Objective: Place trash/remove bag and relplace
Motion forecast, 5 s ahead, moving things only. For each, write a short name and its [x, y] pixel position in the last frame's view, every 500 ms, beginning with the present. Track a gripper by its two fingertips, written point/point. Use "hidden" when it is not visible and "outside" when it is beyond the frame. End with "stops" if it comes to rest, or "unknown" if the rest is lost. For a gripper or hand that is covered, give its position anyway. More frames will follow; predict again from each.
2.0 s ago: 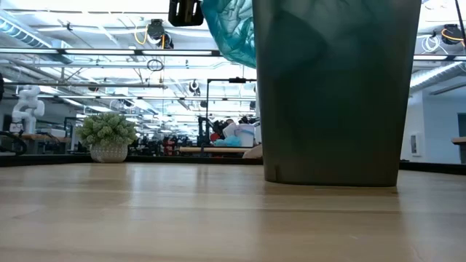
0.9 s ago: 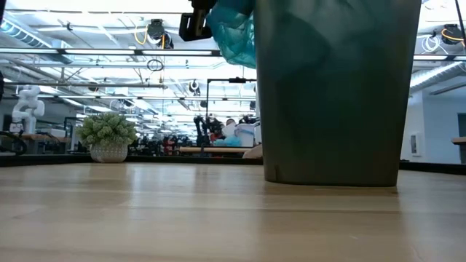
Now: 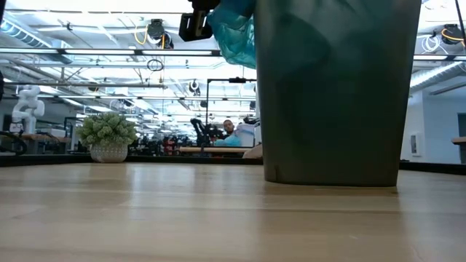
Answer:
robot's left gripper: [248, 10]/[248, 10] [248, 11]/[248, 11] [248, 11]/[248, 11] [248, 11]/[248, 11] [248, 11]/[248, 11] [247, 12]/[247, 12] [246, 13]/[247, 9] [242, 24]/outside [240, 9]/outside [228, 1]/outside outside

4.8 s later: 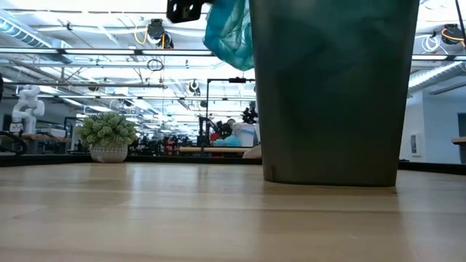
dark translucent trash bin: [333, 83] [333, 83] [332, 83] [331, 83] [322, 83] [281, 84] [273, 84] stops
empty teal bin liner: [307, 45] [307, 45] [308, 45] [309, 45] [303, 45] [270, 45] [266, 46] [270, 47] stops
robot's left gripper: [222, 9]/outside outside outside outside [263, 2]/[263, 2] outside outside outside outside outside outside
robot's right gripper: outside outside [356, 5]/[356, 7] [344, 24]/[344, 24] [373, 38]/[373, 38] [352, 23]/[352, 23] [362, 21]/[362, 21] [369, 36]/[369, 36] [372, 36]/[373, 37] outside outside

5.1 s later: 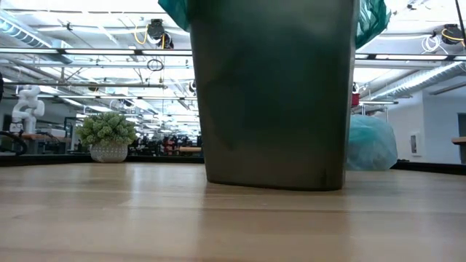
robot's left gripper: outside outside outside outside outside outside outside [242, 21]/[243, 19] [233, 45]/[233, 45] [230, 72]/[230, 72] [204, 32]/[204, 32]
robot's right gripper: outside outside outside outside outside outside outside [284, 30]/[284, 30] [284, 55]/[284, 55] stops

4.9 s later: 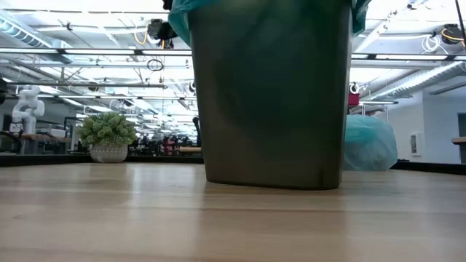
robot's left gripper: [211, 40]/[211, 40] [208, 45]/[208, 45] [197, 87]/[197, 87] [195, 1]/[195, 1] [175, 51]/[175, 51] [179, 53]/[179, 53] stops
robot's right gripper: [285, 58]/[285, 58] [284, 58]/[284, 58] [284, 58]/[284, 58] [283, 55]/[283, 55] [291, 45]/[291, 45] [338, 17]/[338, 17] [339, 17]/[339, 17] [340, 50]/[340, 50] [354, 50]/[354, 50] [375, 11]/[375, 11] [365, 41]/[365, 41]

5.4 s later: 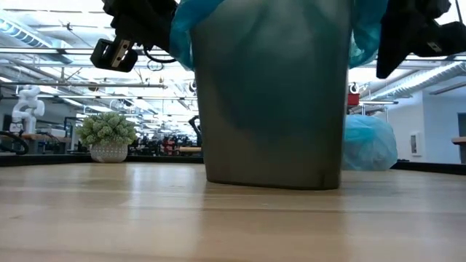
robot's left gripper: [179, 52]/[179, 52] [177, 43]/[177, 43] [169, 29]/[169, 29] [164, 53]/[164, 53] [162, 51]/[162, 51] [160, 50]/[160, 50] [159, 48]/[159, 48] [158, 48]/[158, 48] outside [157, 9]/[157, 9] [179, 44]/[179, 44]
robot's right gripper: [381, 72]/[381, 72] outside outside outside [251, 25]/[251, 25] [265, 24]/[265, 24] [262, 65]/[262, 65] [264, 95]/[264, 95] [261, 90]/[261, 90] [258, 89]/[258, 89] [258, 88]/[258, 88]

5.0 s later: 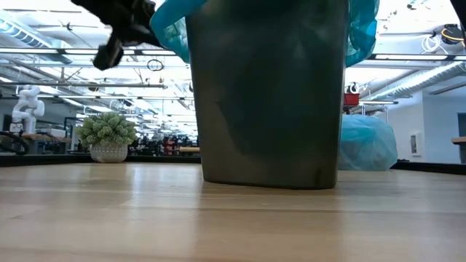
dark translucent trash bin: [268, 85] [271, 85] [274, 86] [277, 86] [278, 86] [282, 87] [282, 87] [287, 86] stops
empty teal bin liner: [268, 54] [272, 55] [275, 55] [279, 56] [280, 56] [282, 57] [282, 57] [287, 56] stops
robot's left gripper: [179, 44]/[179, 44] [196, 33]/[196, 33] [214, 68]/[215, 68] [222, 76]/[222, 76] [221, 78]/[221, 78] [219, 81]/[219, 81] [219, 82]/[219, 82] [218, 77]/[218, 77] [217, 74]/[217, 74] [206, 50]/[206, 50] [207, 53]/[207, 53]
robot's right gripper: [258, 88]/[258, 88] [258, 88]/[258, 88] [258, 88]/[258, 88] [264, 69]/[264, 69] [268, 32]/[268, 32] [270, 64]/[269, 64] outside [268, 61]/[268, 61] outside [293, 32]/[293, 32] outside

